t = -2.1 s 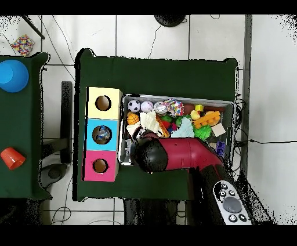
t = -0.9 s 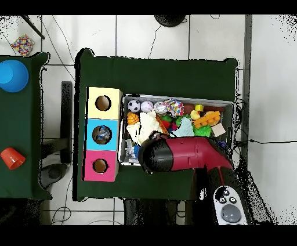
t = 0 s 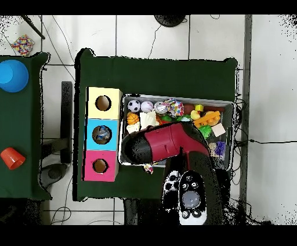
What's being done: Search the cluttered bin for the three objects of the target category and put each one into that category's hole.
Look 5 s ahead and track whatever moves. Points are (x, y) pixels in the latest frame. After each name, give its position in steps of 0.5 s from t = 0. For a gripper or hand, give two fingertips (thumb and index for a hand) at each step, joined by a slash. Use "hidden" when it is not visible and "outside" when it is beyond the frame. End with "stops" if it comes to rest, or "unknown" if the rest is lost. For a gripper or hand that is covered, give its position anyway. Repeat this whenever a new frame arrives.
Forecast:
gripper: (166, 129)/(175, 132) (172, 129)/(182, 131) (181, 131)/(190, 133) (184, 133)/(193, 135) (188, 135)/(197, 137) (190, 136)/(199, 139) (190, 134)/(198, 138) (191, 134)/(191, 134) (190, 133)/(190, 133) (188, 131)/(188, 131) (179, 133)/(179, 133)

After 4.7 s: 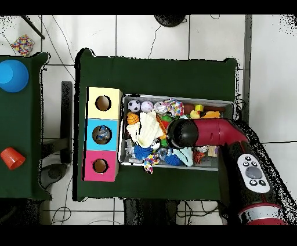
mint green cloth: (185, 141) (182, 140) (177, 138) (173, 136) (169, 134) (166, 133) (165, 132) (166, 130) (171, 130) (177, 131) (185, 127)
cream cloth: (145, 129) (145, 129) (145, 129) (142, 129) (140, 129) (138, 129) (137, 129) (137, 129) (139, 130) stops
long orange toy brick: (161, 127) (159, 127) (158, 127) (155, 126) (152, 126) hidden hidden hidden hidden (155, 126) (155, 126)
gripper: (184, 130)/(184, 130) (177, 133)/(177, 133) (170, 128)/(170, 128) (161, 128)/(161, 128) (156, 126)/(156, 126) (153, 123)/(153, 123) (152, 123)/(152, 123) (154, 122)/(154, 122) (164, 128)/(164, 128) (174, 129)/(174, 129) (184, 125)/(184, 125)

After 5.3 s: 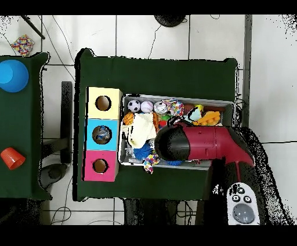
mint green cloth: (190, 124) (197, 120) (209, 123) (211, 123) stops
gripper: (192, 123)/(192, 123) (209, 121)/(209, 121) (224, 125)/(224, 125) (222, 123)/(231, 128) (221, 120)/(230, 125) (207, 119)/(215, 124) (192, 122)/(199, 128) (179, 127)/(187, 132) (167, 127)/(175, 132) (164, 126)/(172, 131) (164, 127)/(172, 132)

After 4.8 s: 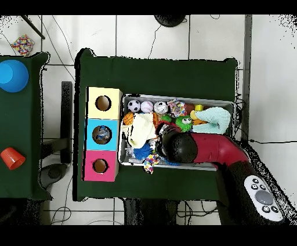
gripper: (164, 126)/(172, 131) (164, 127)/(172, 132) (162, 128)/(170, 133) (165, 129)/(173, 134) (166, 130)/(174, 135) (167, 131)/(175, 137) (164, 132)/(172, 137) (161, 137)/(168, 142) (160, 140)/(167, 145) (162, 140)/(169, 145) (165, 141)/(172, 146)

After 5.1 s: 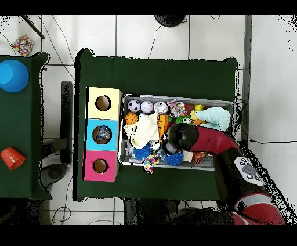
human hand: outside outside outside outside outside outside outside outside outside (0, 46)/(1, 52) (0, 67)/(3, 77)
gripper: (168, 142)/(175, 147) (169, 142)/(175, 147) (167, 140)/(173, 146) (163, 140)/(169, 146) (162, 144)/(169, 149) (166, 146)/(173, 151) (164, 147)/(172, 151) (164, 147)/(172, 151) stops

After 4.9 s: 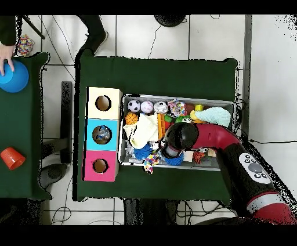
blue spiky ball: (174, 157) (174, 157) (174, 157) (174, 157) (174, 157) (175, 157) (176, 157) (177, 157) (179, 157) stops
human hand: (0, 66)/(3, 75) (0, 71)/(3, 84) (0, 63)/(2, 77) (0, 79)/(2, 91) (0, 129)/(7, 144) outside outside outside outside outside outside
gripper: (165, 148)/(172, 153) (163, 151)/(170, 155) (162, 151)/(169, 155) (161, 150)/(168, 155) (161, 150)/(168, 154) (161, 150)/(168, 154) (161, 153)/(161, 153) (159, 155)/(159, 155) (159, 155)/(160, 156) (155, 155)/(163, 159) (157, 155)/(164, 159)

